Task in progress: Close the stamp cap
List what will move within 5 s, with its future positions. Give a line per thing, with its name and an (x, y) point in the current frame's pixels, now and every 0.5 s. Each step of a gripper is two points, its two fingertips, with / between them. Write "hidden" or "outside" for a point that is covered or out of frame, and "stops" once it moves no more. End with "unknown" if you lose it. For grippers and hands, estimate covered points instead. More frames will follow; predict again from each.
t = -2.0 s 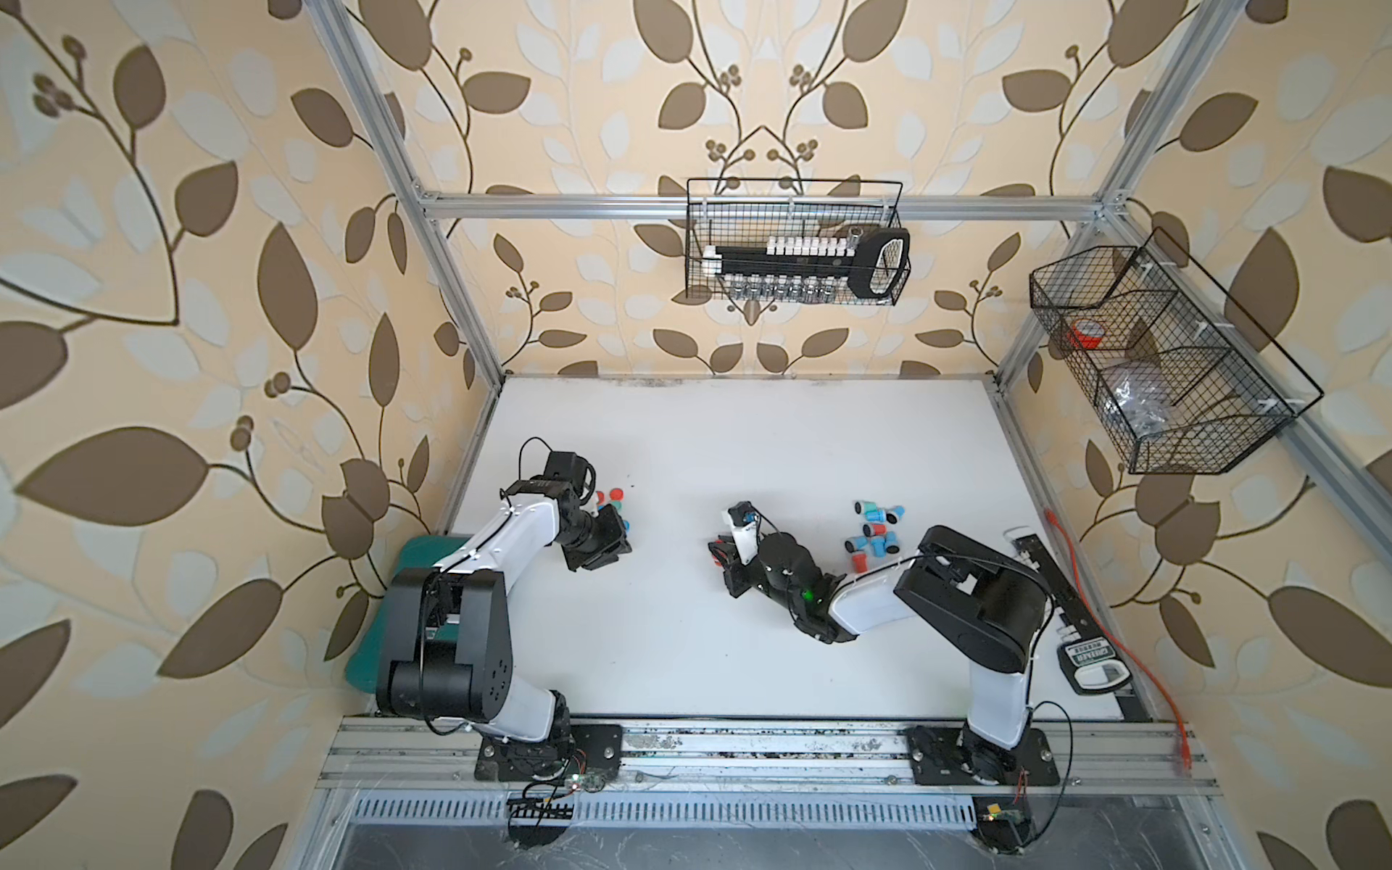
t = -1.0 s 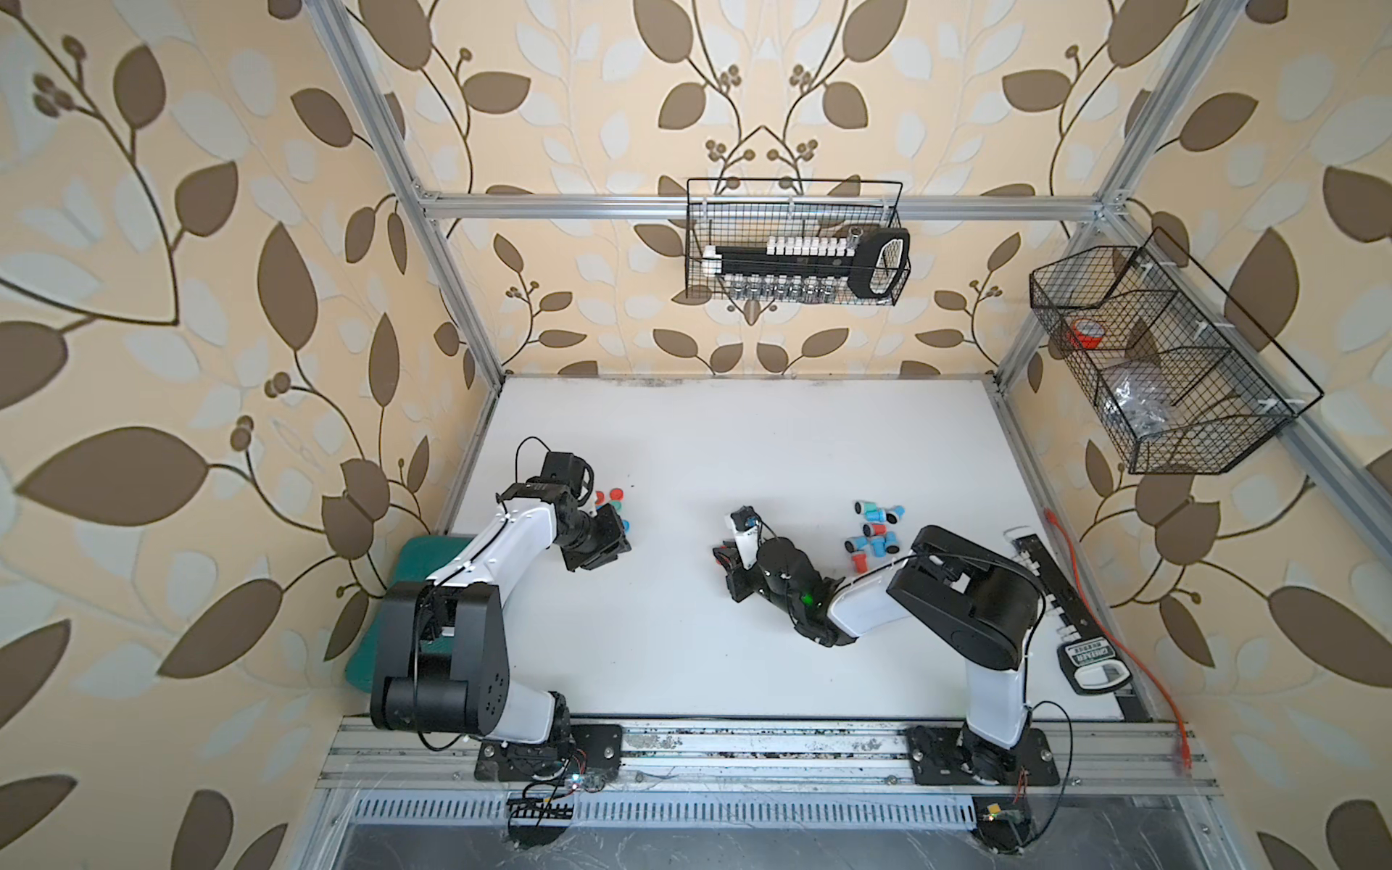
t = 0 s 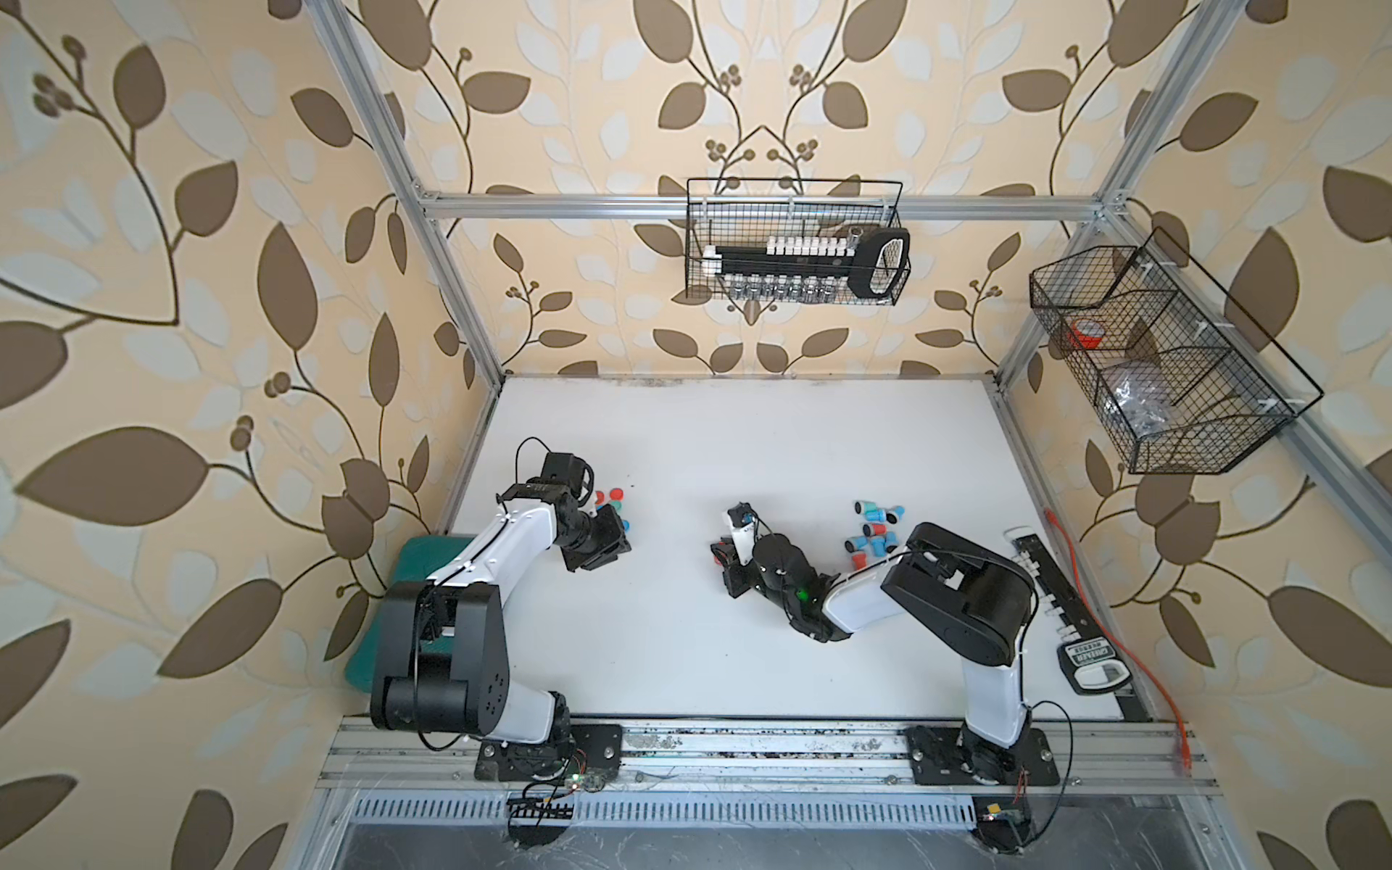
robot's right gripper: (716, 546)/(720, 543) (717, 547)/(721, 544) (712, 561)/(731, 549) (712, 530)/(738, 512) (737, 547)/(738, 546) (726, 594)/(727, 594) (729, 583)/(730, 582) (724, 568)/(725, 568) (728, 548)/(729, 548) (727, 532)/(728, 532) (722, 555)/(723, 555)

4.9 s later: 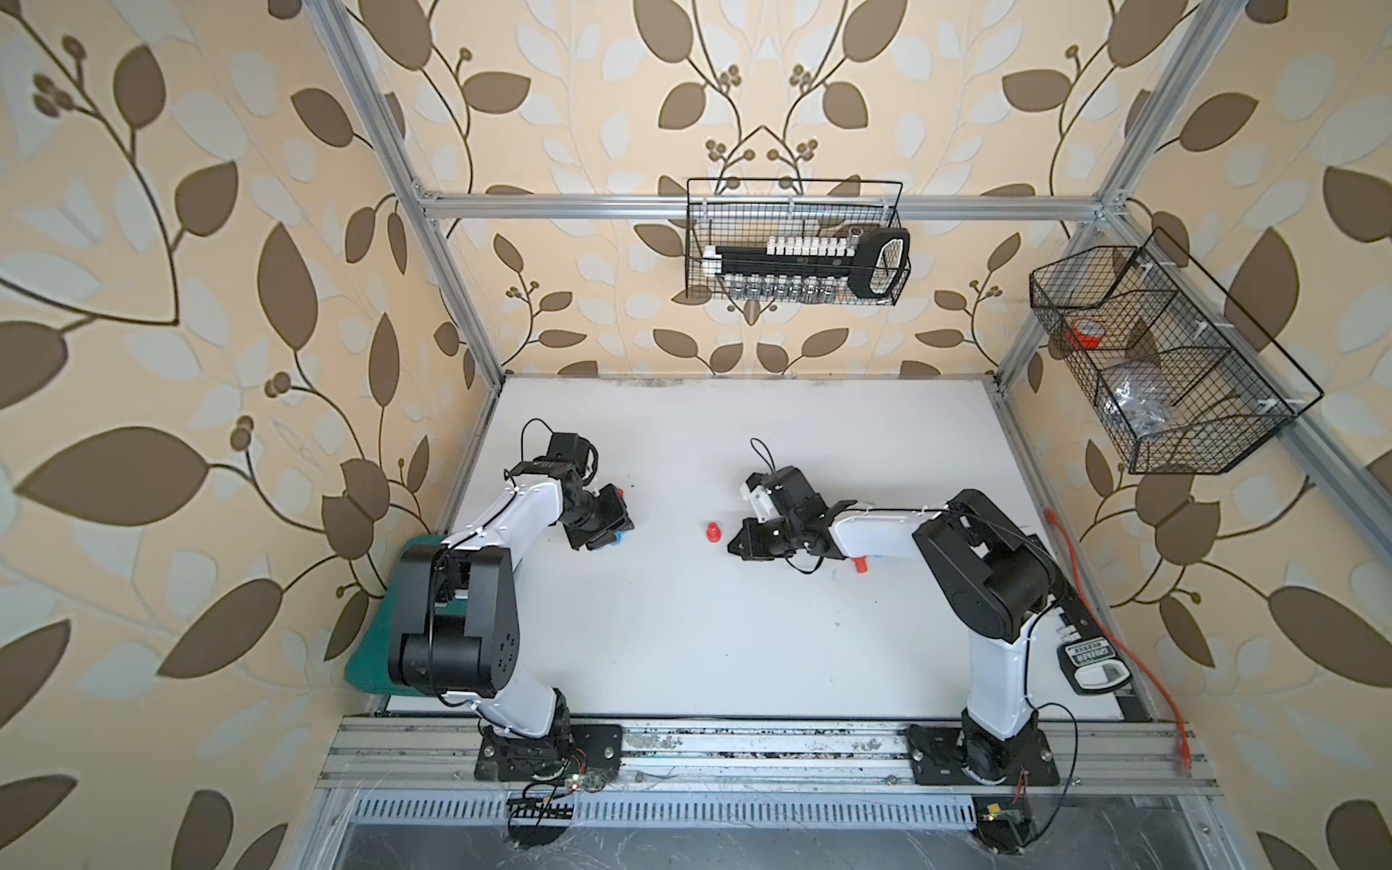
small red stamp with cap: (713, 531) (711, 529) (718, 500) (705, 479) (700, 472) (700, 472) (700, 472) (700, 472) (700, 472) (700, 472) hidden
round red stamp cap: (616, 494) hidden hidden hidden (616, 494) (616, 494) (616, 494) (616, 494) (623, 495) (663, 506) (717, 541)
robot's left gripper: (615, 536)/(631, 526) (615, 536)/(631, 525) (616, 537)/(631, 526) (614, 537)/(630, 526) (596, 504)/(612, 493) (600, 483)/(614, 472) (619, 483)/(634, 475) (617, 488)/(631, 480) (618, 494)/(632, 486) (659, 506)/(674, 501) (727, 547)/(744, 545)
robot's right gripper: (731, 549)/(732, 549) (709, 545)/(710, 545) (720, 514)/(721, 514) (716, 480)/(717, 480) (715, 459)/(723, 463) (771, 425)/(788, 429) (796, 445)/(813, 449) (799, 453)/(817, 457) (800, 454)/(818, 458) (814, 440)/(832, 444) (833, 453)/(851, 456)

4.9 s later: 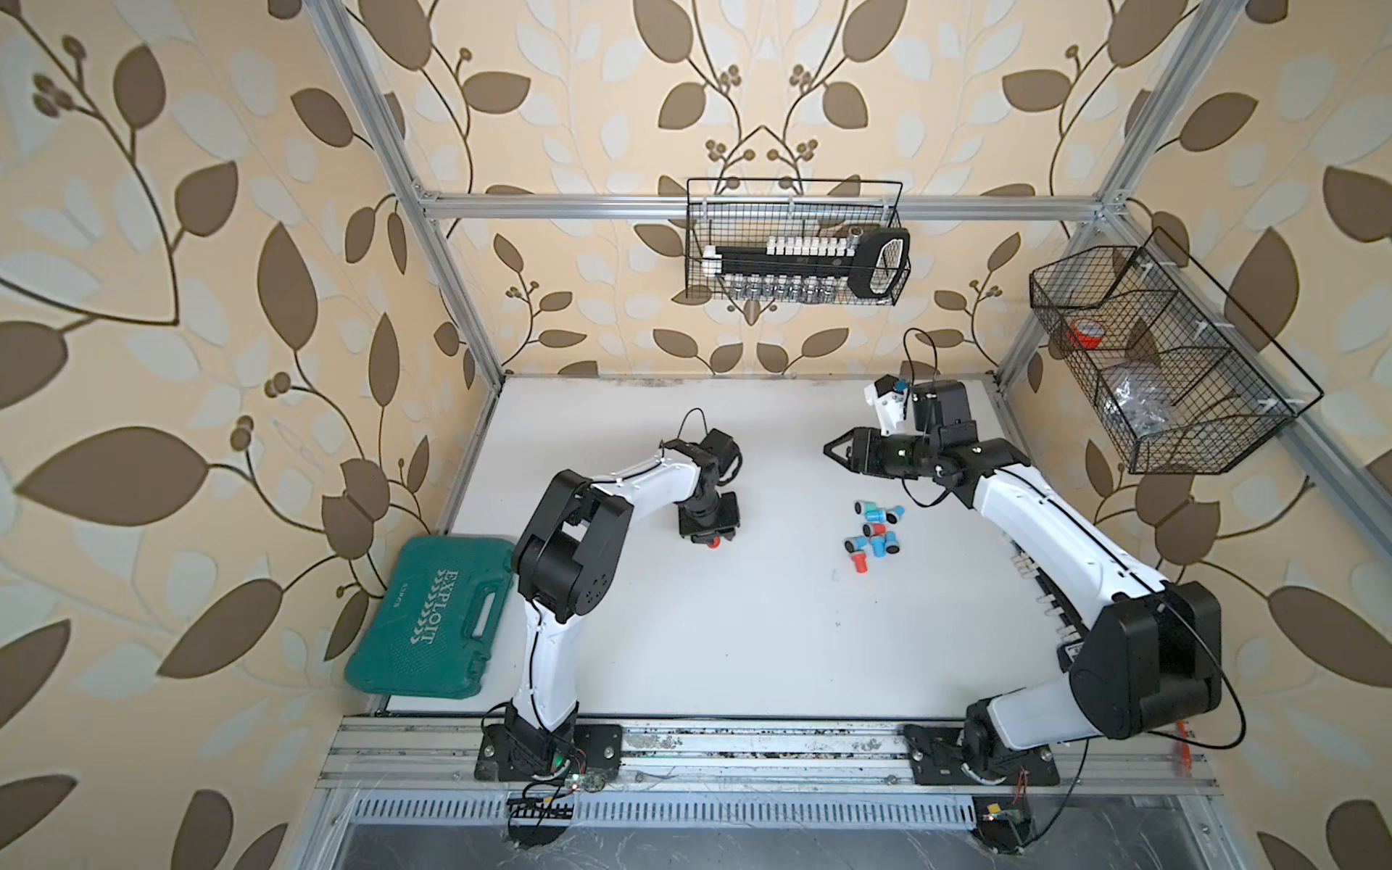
round red stamp cap: (713, 539) (729, 548) (737, 552) stops
small red stamp: (859, 561) (859, 561) (859, 561) (859, 561) hidden hidden hidden hidden hidden (770, 525) (759, 538)
robot's left gripper: (713, 540)/(730, 537) (758, 536)/(775, 535) (720, 533)/(737, 530) (692, 550)/(708, 545) (706, 553)/(721, 547) (720, 556)/(735, 550) (733, 547)/(747, 541) (742, 552)/(756, 546) (733, 520)/(748, 515) (668, 500)/(683, 494) (657, 513)/(673, 506)
robot's right gripper: (827, 449)/(845, 453) (850, 475)/(871, 478) (859, 515)/(872, 517) (860, 564)/(888, 564) (857, 569)/(875, 568) (854, 568)/(868, 567) (856, 567)/(862, 566) (853, 567)/(858, 567) (829, 518)/(834, 518) (760, 534)/(765, 536) (740, 547)/(744, 551)

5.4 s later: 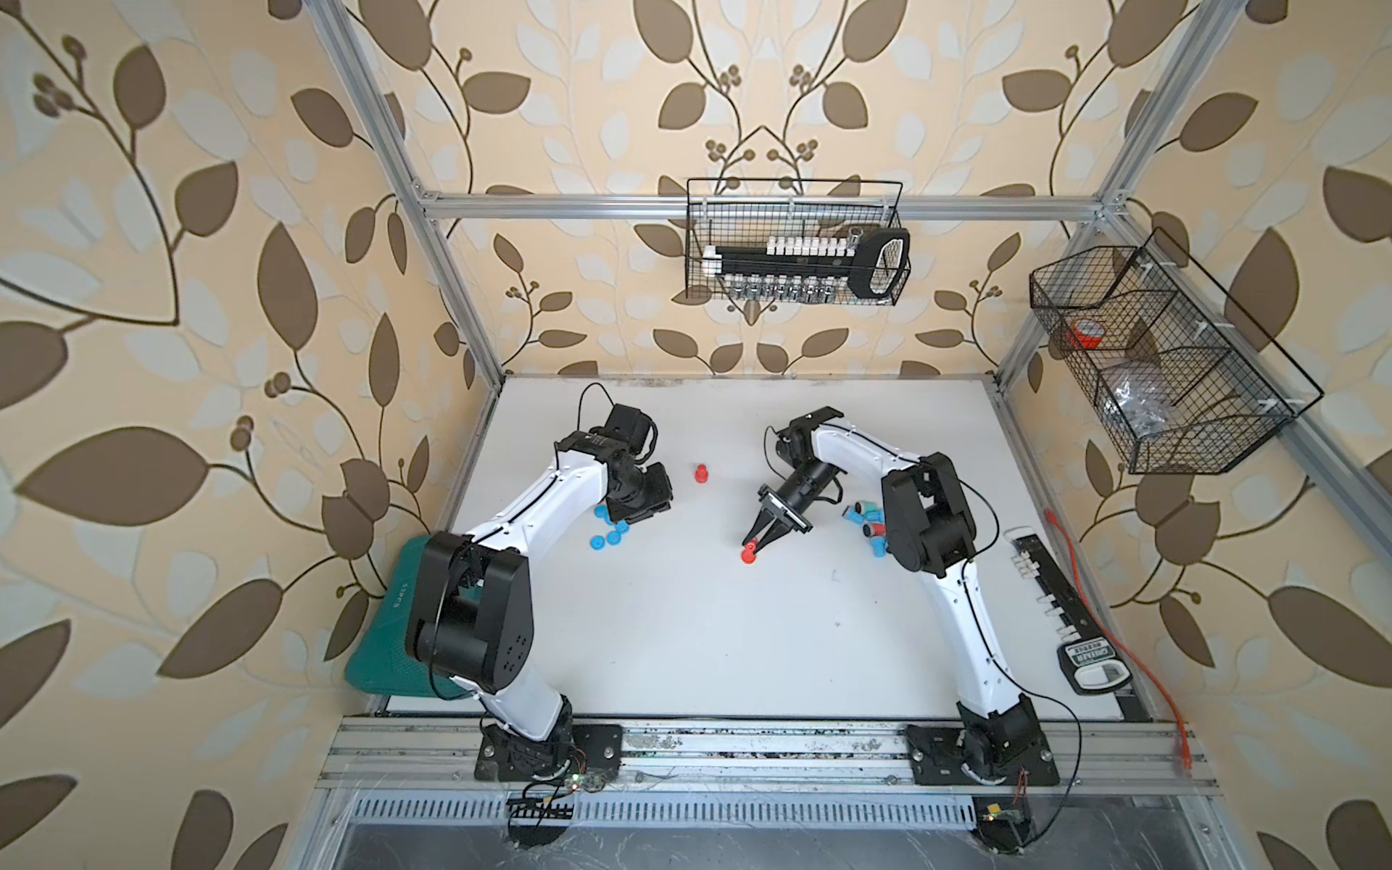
robot's left gripper: (653, 512)/(668, 506) (647, 516)/(662, 509) (643, 516)/(658, 509) (641, 517)/(655, 509) (640, 516)/(654, 509) (631, 514)/(645, 506) (627, 528)/(642, 521) (621, 531)/(636, 524) stops
robot's right gripper: (746, 546)/(751, 550) (748, 551)/(752, 555) (745, 553)/(749, 557) (746, 549)/(754, 555) (748, 544)/(757, 552) (732, 459)/(766, 455) (720, 526)/(738, 508) (728, 561)/(740, 536) stops

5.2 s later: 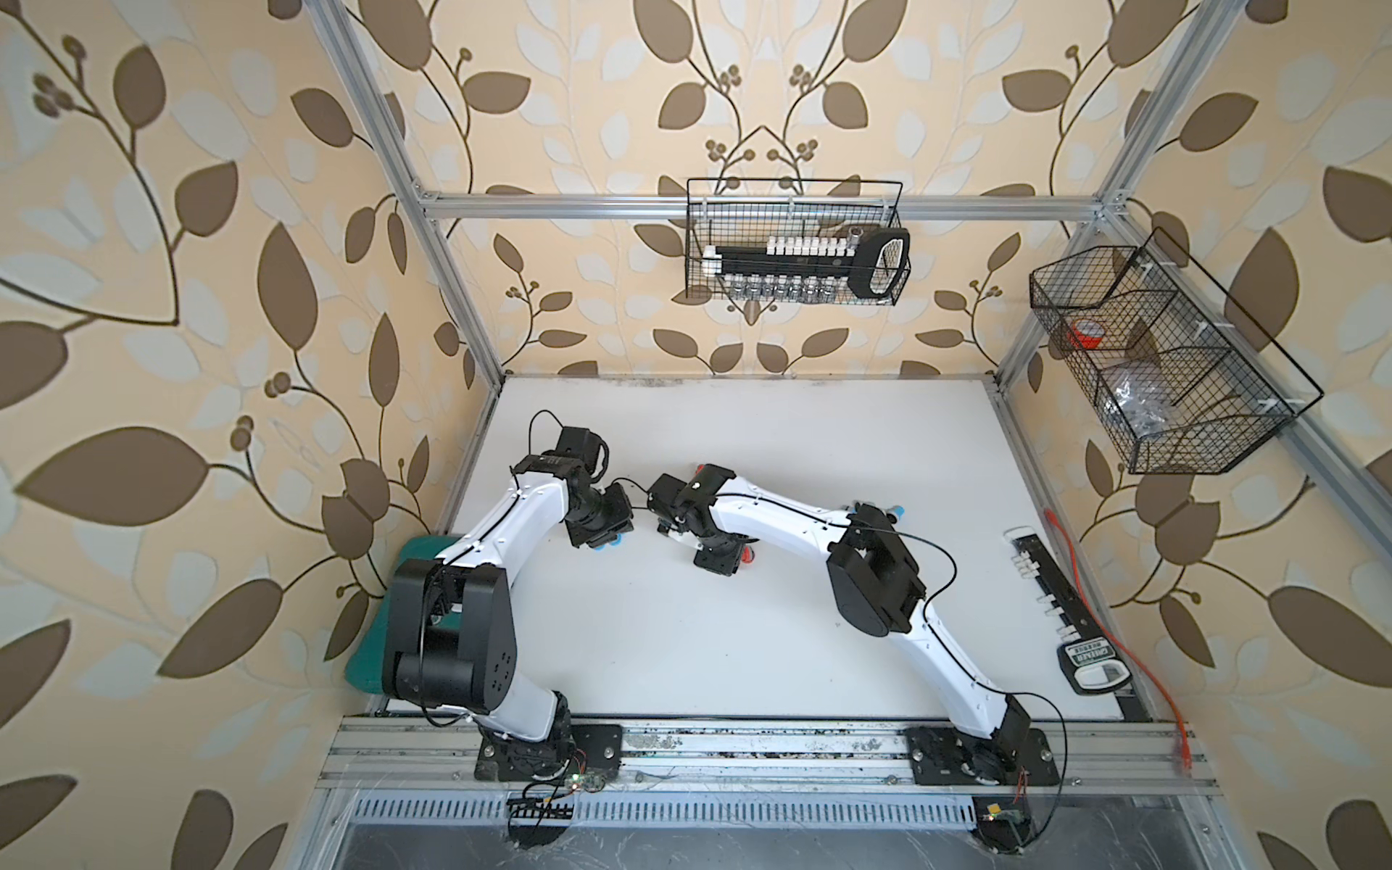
robot's right gripper: (730, 565)/(736, 546) (732, 561)/(736, 548) (733, 557)/(735, 550) (743, 515)/(746, 511) (738, 540)/(742, 538) (729, 529)/(733, 527) (740, 540)/(744, 538) stops

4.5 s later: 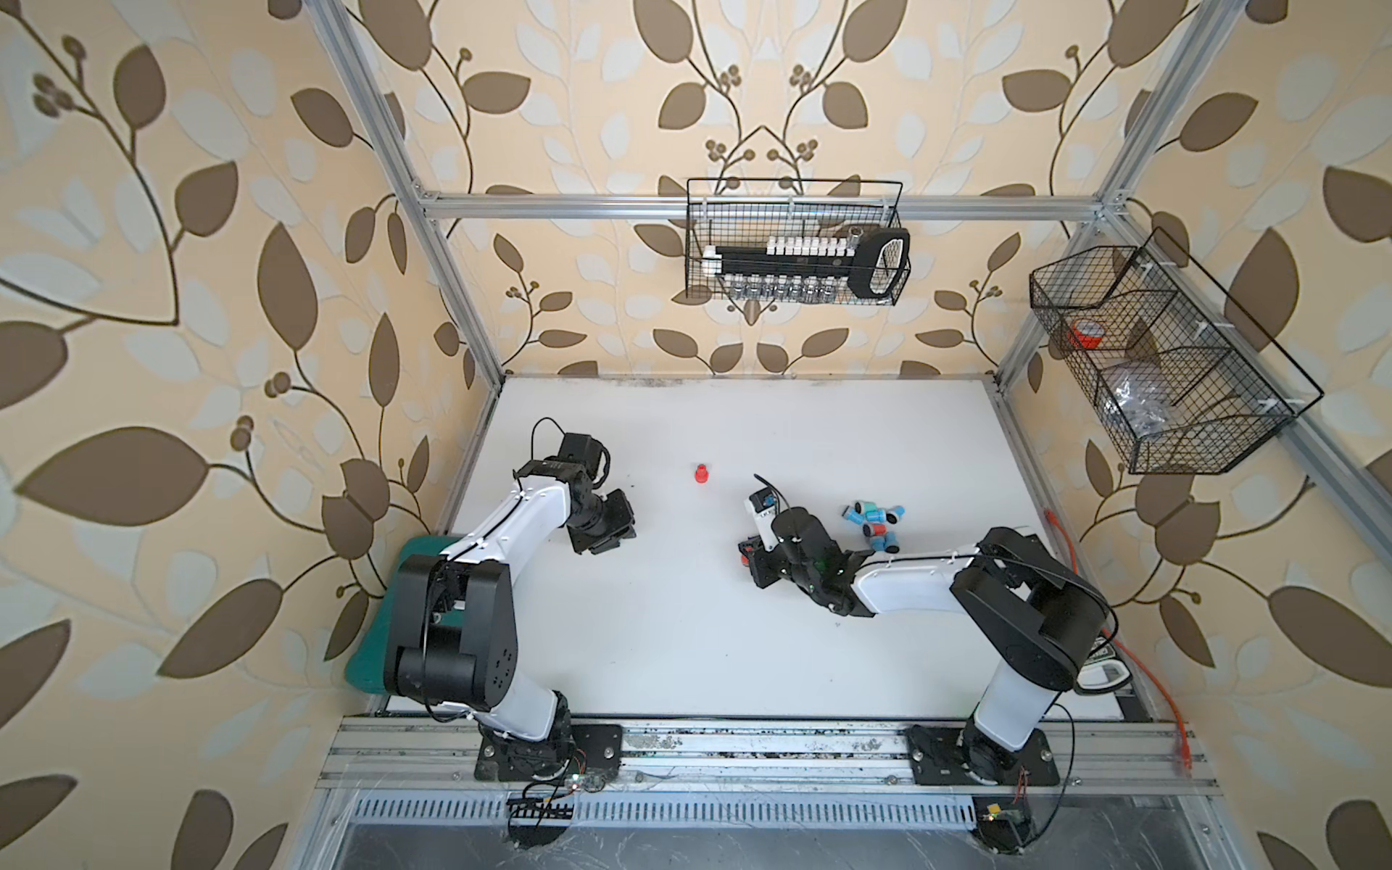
robot's right gripper: (744, 546)/(748, 544) (742, 543)/(746, 541) (739, 542)/(743, 539) (739, 544)/(743, 542) (738, 550)/(747, 545) (737, 566)/(755, 554) (737, 552)/(761, 536) (737, 434)/(752, 427) (748, 536)/(766, 527) (741, 560)/(758, 550) (735, 552)/(752, 543)

